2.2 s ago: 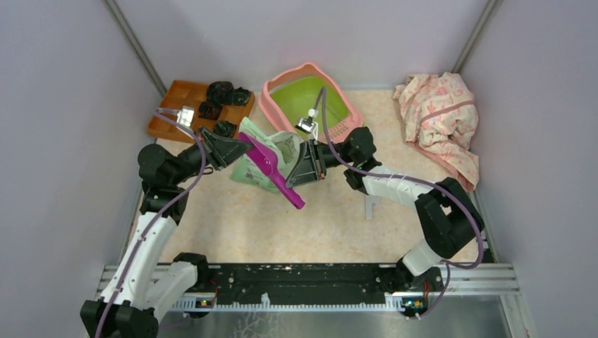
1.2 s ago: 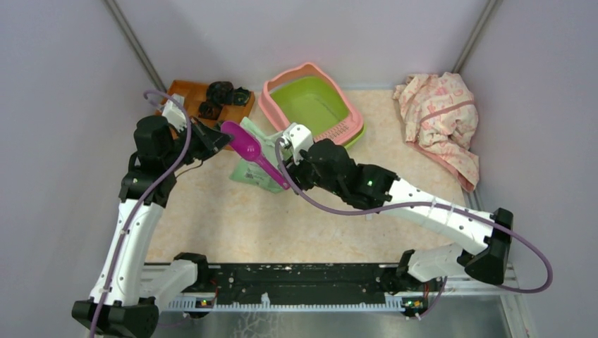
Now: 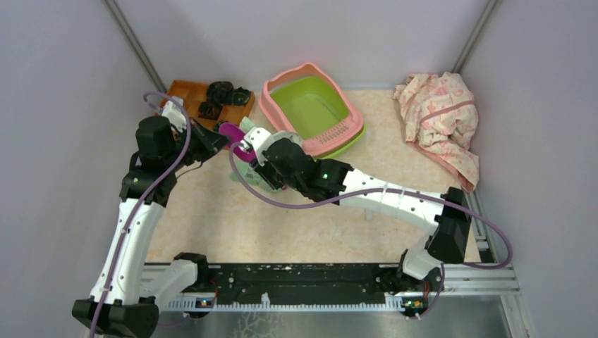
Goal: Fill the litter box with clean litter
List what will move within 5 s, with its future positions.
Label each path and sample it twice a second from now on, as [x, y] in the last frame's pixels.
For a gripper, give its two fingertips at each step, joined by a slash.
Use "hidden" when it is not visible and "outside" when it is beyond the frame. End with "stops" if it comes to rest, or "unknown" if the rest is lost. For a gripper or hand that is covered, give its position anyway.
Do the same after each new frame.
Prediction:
magenta scoop: [251, 152] [252, 147] [290, 96] [304, 136] [302, 158] [297, 157] [289, 153] [281, 155] [282, 156] [285, 160] [286, 160]
robot's left gripper: [231, 138]/[231, 138] [226, 135]/[232, 131] [221, 115]/[231, 109] [223, 118]/[233, 114] [222, 121]/[232, 117] [229, 125]/[241, 121] [238, 124]/[248, 124] [260, 138]/[263, 138] [262, 137]/[265, 136] [265, 141]/[267, 140] [266, 140]/[267, 139]
robot's right gripper: [262, 172]/[267, 166] [265, 162]/[270, 157] [303, 118]/[308, 113] [319, 147]/[323, 141] [316, 168]/[319, 163] [314, 174]/[319, 169] [297, 178]/[302, 173] [290, 175]/[294, 171] [296, 171]/[300, 166] [289, 180]/[307, 158] [298, 183]/[318, 163]

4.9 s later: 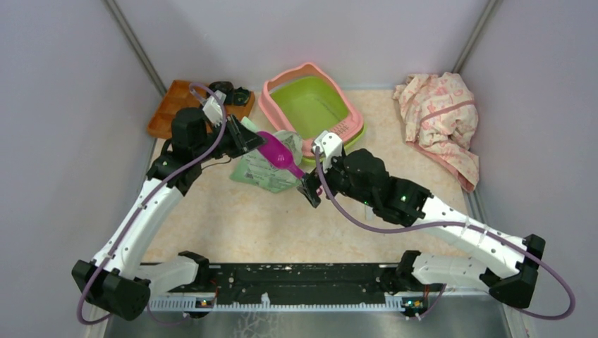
magenta scoop: [286, 161] [285, 159] [285, 160] [289, 154] [293, 149] [297, 148] [300, 155] [297, 162] [286, 167] [279, 200] [280, 194]
light green litter bag: [266, 159] [266, 159] [266, 159] [266, 159] [266, 159] [266, 159] [266, 159] [266, 159] [261, 161] [251, 186] [249, 185]
robot's left gripper: [265, 140]/[267, 140] [266, 139]/[268, 138] [267, 139]/[268, 138] [269, 141]/[269, 140] [268, 141]/[270, 139] [241, 110]/[253, 105] [226, 119]/[239, 114] [219, 128]/[232, 123] [219, 131]/[232, 127] [218, 141]/[231, 137] [218, 150]/[231, 146]
robot's right gripper: [299, 185]/[319, 164] [289, 183]/[305, 166] [293, 176]/[297, 172] [290, 178]/[302, 165] [294, 174]/[299, 170] [310, 147]/[315, 142] [319, 157]/[323, 152] [314, 172]/[318, 167] [295, 166]/[297, 160] [293, 211]/[295, 206] [290, 197]/[293, 192]

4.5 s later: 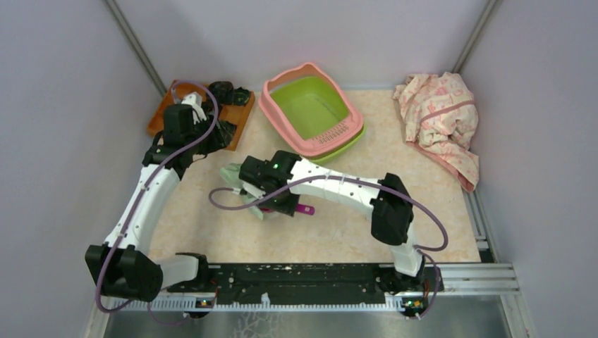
magenta scoop: [278, 204] [280, 194] [280, 189] [279, 184] [275, 173] [274, 169] [275, 167] [277, 163] [279, 160] [276, 171] [273, 182]
light green litter bag: [250, 189] [248, 185] [248, 183] [248, 183] [251, 179] [252, 178] [252, 177] [252, 175] [252, 174] [249, 177] [246, 179]
robot's left gripper: [218, 141]/[231, 137] [218, 150]/[231, 146] [223, 157]/[232, 153] [223, 156]/[231, 152] [220, 147]/[229, 144] [223, 150]/[232, 147] [225, 152]/[233, 149] [226, 152]/[234, 149] [227, 152]/[234, 149] [222, 152]/[230, 149] [212, 168]/[222, 163]
robot's right gripper: [292, 214]/[294, 208] [290, 197]/[293, 192] [301, 203]/[304, 198] [289, 195]/[293, 190] [283, 185]/[286, 180] [280, 181]/[284, 176] [284, 180]/[288, 175] [285, 175]/[291, 168] [288, 162]/[292, 156] [283, 172]/[286, 167] [287, 194]/[289, 188]

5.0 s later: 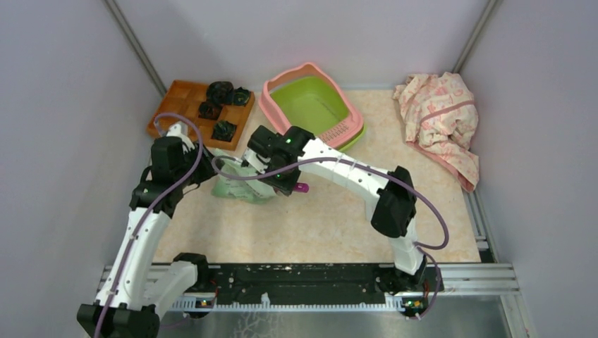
magenta scoop: [273, 181] [279, 188] [281, 190] [261, 183] [258, 180] [263, 179] [266, 194] [252, 204] [241, 207] [252, 192] [267, 190]
light green litter bag: [246, 179] [246, 182] [246, 183] [244, 179] [242, 177] [240, 177] [240, 183] [233, 182] [225, 182] [230, 186] [241, 191]
robot's left gripper: [213, 166]/[222, 162] [209, 176]/[227, 163] [205, 173]/[218, 163] [203, 172]/[218, 158] [201, 175]/[218, 160] [191, 187]/[208, 167] [204, 197]/[220, 177] [205, 185]/[223, 168] [205, 159]/[225, 145] [204, 155]/[224, 141] [215, 160]/[231, 148]
robot's right gripper: [287, 193]/[290, 188] [292, 199]/[294, 194] [296, 202]/[299, 196] [285, 185]/[287, 179] [284, 174]/[284, 167] [283, 183]/[283, 177] [275, 205]/[277, 200] [257, 217]/[260, 212] [243, 222]/[246, 217] [264, 200]/[268, 195] [273, 193]/[276, 188]

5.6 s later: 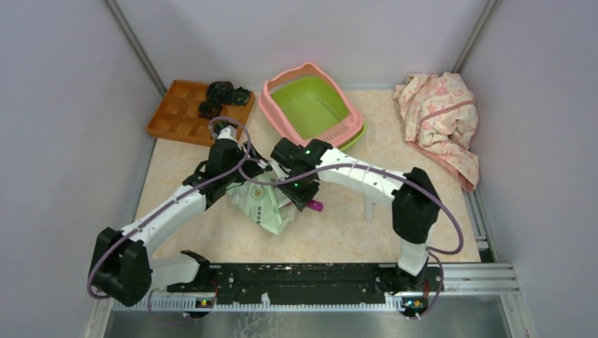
magenta scoop: [290, 194] [300, 188] [289, 186] [284, 187] [284, 190] [283, 191] [280, 193] [276, 196] [273, 198] [285, 197] [298, 196]
light green litter bag: [263, 201] [276, 198] [271, 194] [267, 192] [265, 193] [263, 194] [261, 195] [260, 196] [259, 197] [260, 195] [261, 192]
robot's left gripper: [255, 170]/[269, 163] [257, 164]/[276, 158] [234, 166]/[255, 157] [220, 175]/[242, 163] [207, 187]/[226, 170] [201, 174]/[219, 157] [212, 201]/[219, 193] [220, 202]/[226, 196] [223, 197]/[228, 192] [223, 194]/[227, 189] [222, 187]/[226, 183]
robot's right gripper: [302, 208]/[305, 204] [311, 197]/[315, 192] [300, 195]/[303, 190] [300, 202]/[304, 197] [298, 203]/[302, 198] [298, 206]/[302, 201] [298, 206]/[302, 201] [291, 208]/[294, 203] [282, 212]/[285, 207] [286, 203]/[290, 198] [302, 207]/[305, 202]

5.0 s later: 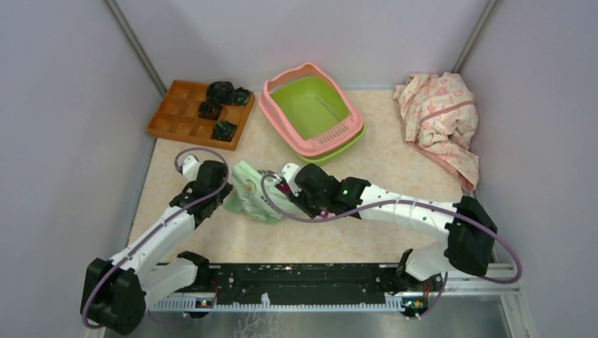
magenta scoop: [298, 196] [299, 191] [298, 187] [292, 189] [286, 190] [286, 192] [290, 196] [294, 197] [298, 198] [299, 198] [292, 193]
light green litter bag: [261, 192] [263, 191] [264, 190] [264, 190] [264, 190] [269, 191] [275, 192] [278, 193] stops
robot's left gripper: [222, 187]/[226, 183] [222, 184]/[226, 180] [223, 183]/[227, 179] [221, 182]/[227, 177] [232, 178]/[235, 175] [251, 177]/[253, 176] [263, 176]/[264, 175] [270, 172]/[271, 171] [273, 175]/[274, 174] [272, 177]/[274, 176] [266, 180]/[268, 179]
robot's right gripper: [302, 207]/[306, 202] [322, 205]/[326, 200] [313, 199]/[316, 194] [307, 198]/[311, 193] [302, 205]/[305, 200] [289, 207]/[293, 202] [295, 213]/[299, 209] [300, 204]/[304, 200] [302, 203]/[307, 200] [310, 209]/[315, 205] [300, 206]/[305, 203]

